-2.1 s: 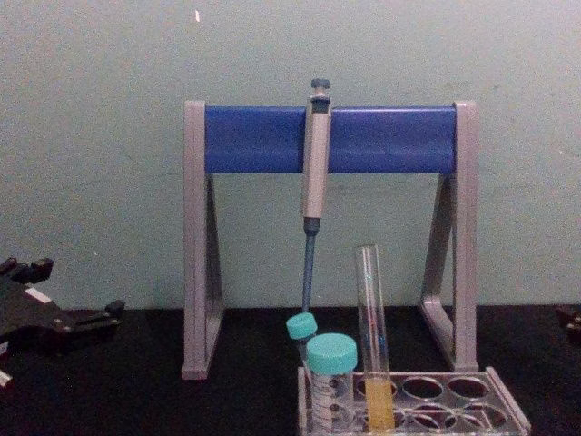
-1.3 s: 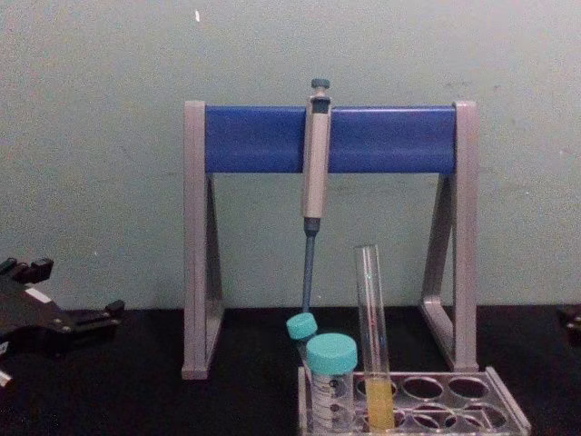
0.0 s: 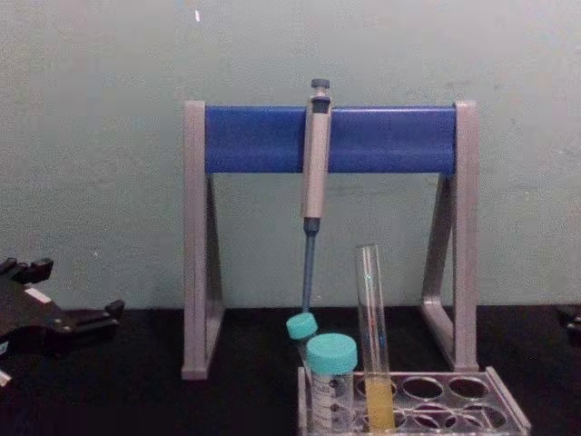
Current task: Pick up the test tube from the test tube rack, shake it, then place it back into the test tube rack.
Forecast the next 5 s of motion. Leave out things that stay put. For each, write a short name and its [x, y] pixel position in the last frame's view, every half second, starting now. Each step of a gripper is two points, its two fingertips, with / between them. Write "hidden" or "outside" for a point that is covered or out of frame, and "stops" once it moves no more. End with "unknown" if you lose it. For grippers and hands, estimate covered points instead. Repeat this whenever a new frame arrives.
glass test tube with yellow liquid: [375, 347] [375, 347] [375, 347] [375, 347] [375, 347] [375, 347] [375, 347] [375, 347] [376, 347] [380, 344] [385, 336]
robot's right gripper: [565, 312]/outside [561, 315]/outside [506, 332]/[569, 302] [419, 341]/[475, 310] [366, 325]/[421, 295] [342, 318]/[397, 288] [336, 320]/[390, 289] [340, 316]/[385, 290] [355, 308]/[375, 296] [360, 306]/[373, 298] [366, 287]/[379, 279]

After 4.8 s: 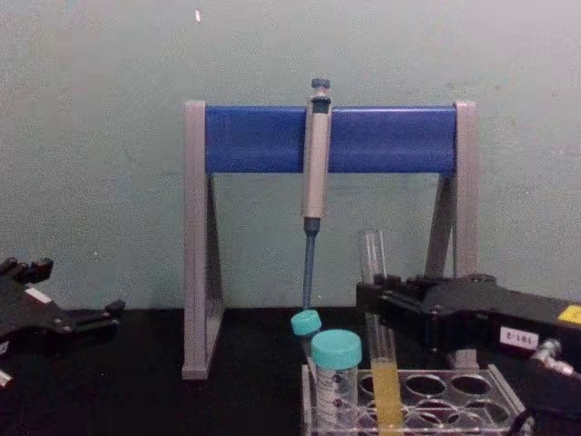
glass test tube with yellow liquid: [381, 340] [389, 330] [406, 259] [410, 212] [442, 205] [431, 231] [394, 211] [418, 209] [422, 240] [414, 244] [413, 219]
robot's right gripper: [362, 293]/[375, 286] [376, 278]/[389, 271] [395, 201]/[409, 195] [401, 144]/[416, 139] [424, 149]/[438, 144] [434, 173]/[448, 168] [384, 153]/[398, 149] [407, 152]/[421, 148] [463, 183]/[478, 177] [386, 184]/[401, 179] [396, 161]/[410, 157]

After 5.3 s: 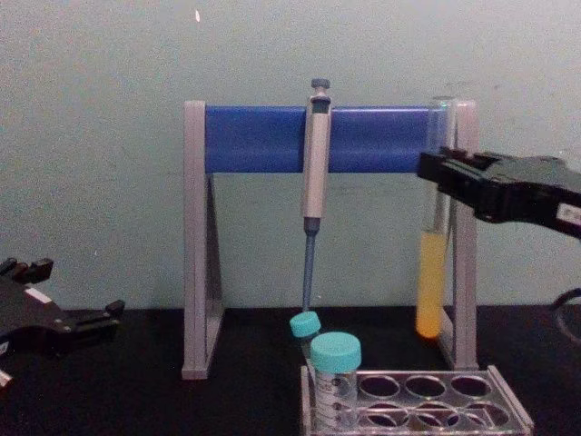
glass test tube with yellow liquid: [436, 217] [455, 244] [399, 227] [412, 217] [415, 219] [412, 242] [406, 275] [397, 298] [390, 323] [388, 338] [388, 344]
robot's right gripper: [423, 160]/[438, 156] [446, 190]/[460, 185] [386, 165]/[401, 161] [403, 159]/[418, 155] [405, 160]/[420, 156] [403, 176]/[416, 171] [400, 215]/[413, 208] [390, 231]/[402, 224] [381, 267]/[393, 260] [378, 297]/[391, 290] [377, 308]/[390, 301]

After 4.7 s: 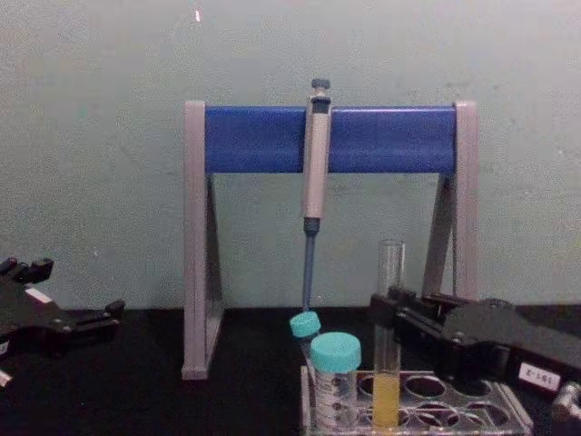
robot's right gripper: [377, 303]/[390, 296] [378, 308]/[391, 301] [372, 309]/[393, 298] [357, 317]/[404, 291] [355, 314]/[409, 284] [385, 181]/[444, 160] [483, 136]/[556, 125] [525, 237]/outside [535, 334]/outside [527, 385]/outside [522, 394]/outside

